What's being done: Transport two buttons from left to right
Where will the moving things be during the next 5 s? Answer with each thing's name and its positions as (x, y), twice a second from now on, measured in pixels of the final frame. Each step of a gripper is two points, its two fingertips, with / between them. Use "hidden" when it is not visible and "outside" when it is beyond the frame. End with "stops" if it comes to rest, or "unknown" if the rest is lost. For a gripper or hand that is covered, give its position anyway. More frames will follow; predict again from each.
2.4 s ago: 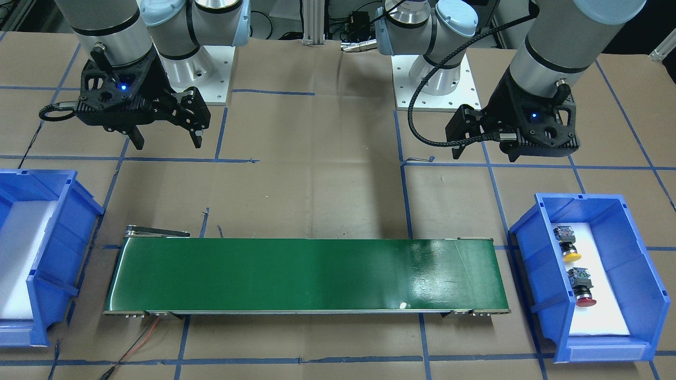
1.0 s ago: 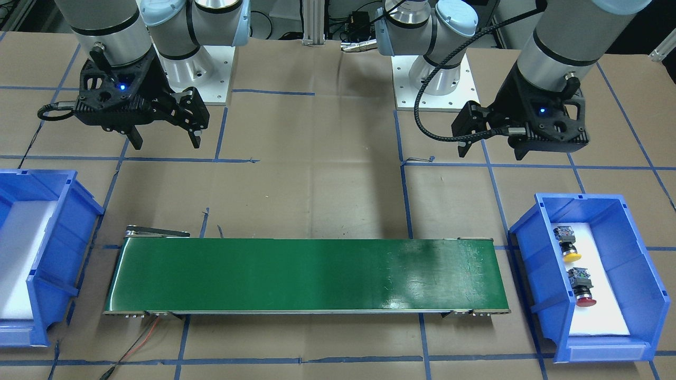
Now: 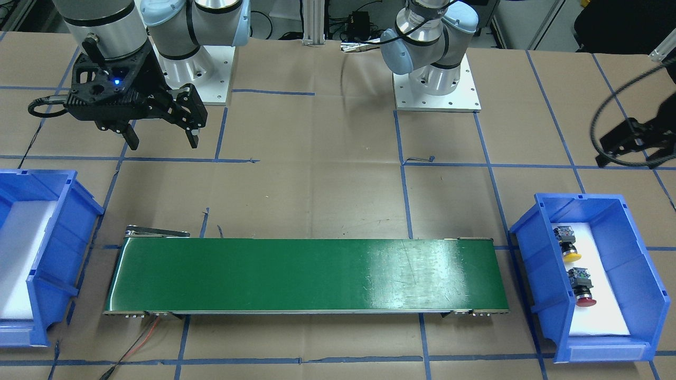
yellow push button: (567, 244) (567, 244) (567, 244) (567, 244) (567, 244) (568, 244) (573, 242) (591, 237) (608, 232) (598, 233) (546, 244)
robot's left gripper: (653, 170)/(607, 170) (659, 203)/(617, 204) (630, 237)/(589, 236) (614, 248)/(575, 247) (587, 249)/(551, 249) (580, 250)/(547, 250) (573, 249)/(557, 249) (591, 242)/(575, 243) (630, 230)/(612, 230) (593, 243)/(573, 241) (500, 253)/(481, 253)

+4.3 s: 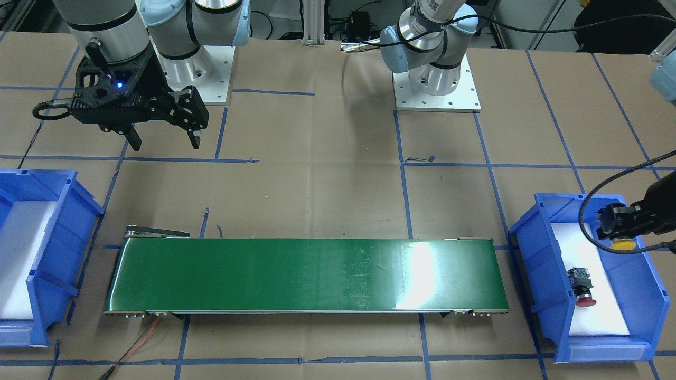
yellow push button: (619, 229) (566, 240) (514, 251) (466, 261) (454, 263) (442, 265) (431, 265) (419, 265) (407, 265) (397, 265) (387, 265)
robot's left gripper: (620, 236)/(601, 235) (533, 251)/(513, 250) (479, 262)/(460, 262) (471, 266)/(454, 265) (479, 268)/(448, 267) (502, 262)/(457, 261) (526, 238)/(476, 236) (589, 236)/(540, 234) (643, 235)/(596, 231) (639, 255)/(595, 252) (620, 274)/(578, 271)
robot's right gripper: (196, 146)/(142, 147) (196, 145)/(142, 147) (195, 146)/(142, 147) (196, 146)/(142, 147) (196, 145)/(143, 147) (196, 145)/(143, 147) (196, 145)/(142, 146) (195, 145)/(141, 146) (196, 145)/(142, 147) (196, 145)/(143, 147) (200, 158)/(148, 160)

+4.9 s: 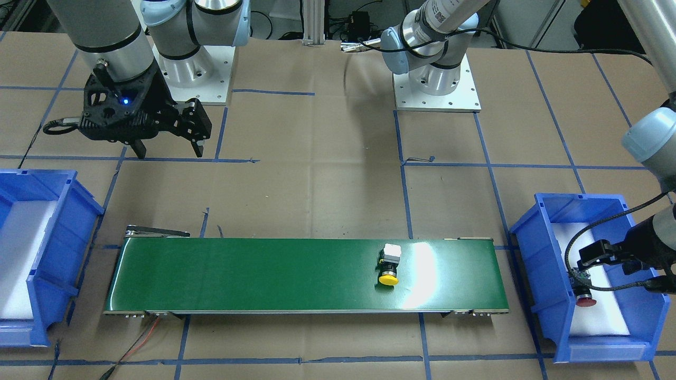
yellow push button: (390, 265) (378, 265) (366, 265) (354, 265) (343, 265) (331, 265) (319, 265) (307, 265) (295, 265) (283, 265) (271, 265)
red push button: (581, 287) (581, 287) (581, 287) (583, 287) (597, 282) (611, 278) (603, 274) (577, 271) (551, 268) (502, 270) (475, 278)
robot's left gripper: (623, 270)/(582, 267) (614, 280)/(574, 277) (605, 283)/(567, 280) (596, 285)/(566, 283) (595, 288)/(577, 287) (613, 285)/(594, 284) (640, 258)/(619, 257) (639, 244)/(619, 244) (578, 258)/(558, 259) (509, 264)/(490, 267) (483, 273)/(465, 276)
robot's right gripper: (199, 154)/(147, 156) (200, 163)/(148, 165) (198, 167)/(145, 169) (198, 167)/(145, 169) (198, 167)/(145, 169) (198, 167)/(145, 169) (197, 168)/(144, 170) (197, 168)/(144, 169) (197, 168)/(144, 170) (201, 189)/(149, 190) (204, 211)/(154, 213)

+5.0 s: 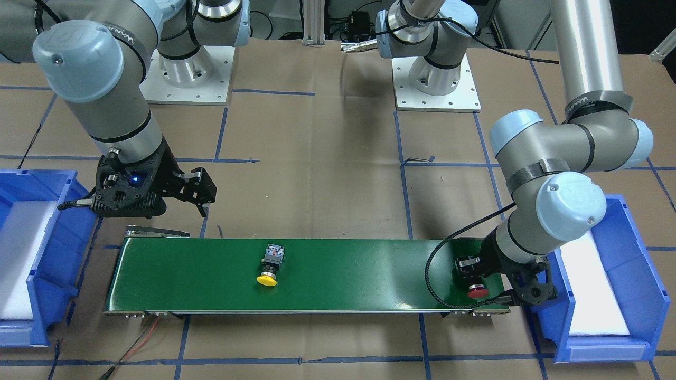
yellow push button: (270, 265) (258, 265) (246, 265) (234, 265) (222, 265) (210, 266) (182, 264) (151, 262) (120, 260) hidden hidden
red push button: (474, 279) (461, 278) (448, 278) (435, 278) (423, 278) (412, 278) (401, 278) (391, 278) (381, 278) (371, 278) (360, 278)
robot's left gripper: (483, 273)/(464, 276) (493, 270)/(453, 276) (506, 249)/(461, 254) (506, 185)/(459, 187) (496, 155)/(447, 157) (500, 148)/(451, 149) stops
robot's right gripper: (204, 212)/(154, 213) (211, 227)/(163, 229) (222, 235)/(176, 239) (223, 238)/(180, 240) (220, 255)/(177, 253) (221, 265)/(180, 261) (218, 266)/(180, 262) (201, 267)/(180, 265) (137, 259)/(115, 257) (24, 238)/outside (4, 233)/outside

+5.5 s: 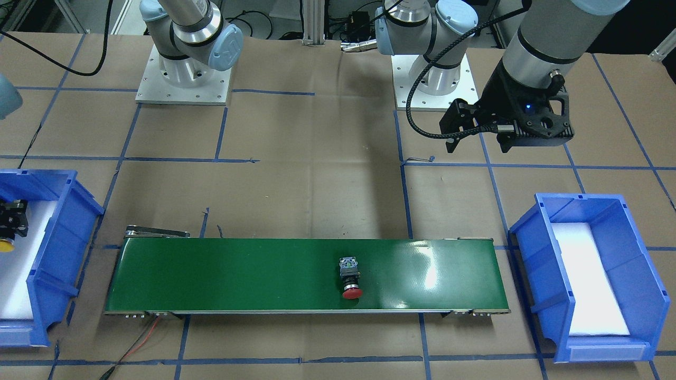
yellow push button: (8, 232) (23, 232) (34, 231) stops
red push button: (350, 278) (339, 278) (329, 278) (318, 278) (307, 278) (297, 278) (287, 278) (277, 278) (267, 278) (256, 278) (245, 278)
robot's right gripper: (24, 233)/(1, 235) (43, 234)/(21, 236) (52, 232)/(30, 234) (54, 228)/(9, 232) (26, 218)/outside (16, 216)/outside (137, 226)/(84, 221) (197, 220)/(146, 216) (221, 227)/(173, 226) (227, 246)/(181, 245) (231, 258)/(187, 257)

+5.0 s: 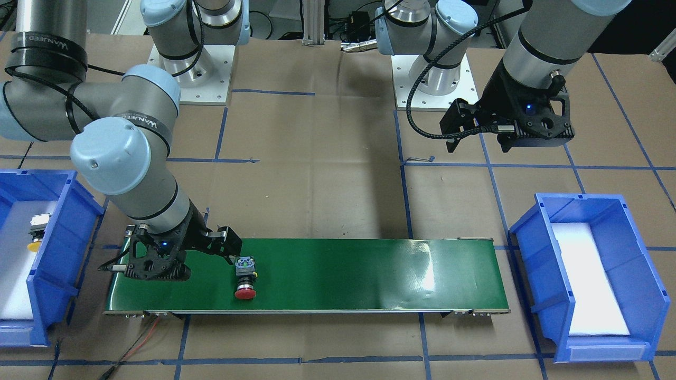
red push button: (245, 278) (234, 278) (212, 275) (164, 260) (115, 246) hidden hidden hidden hidden (10, 279) (17, 284)
robot's right gripper: (232, 259)/(187, 258) (240, 275)/(198, 274) (242, 275)/(207, 274) (222, 269)/(203, 268) (157, 246)/(135, 245) (35, 220)/(11, 221) outside outside (16, 275)/outside (31, 275)/(11, 276) (39, 274)/outside

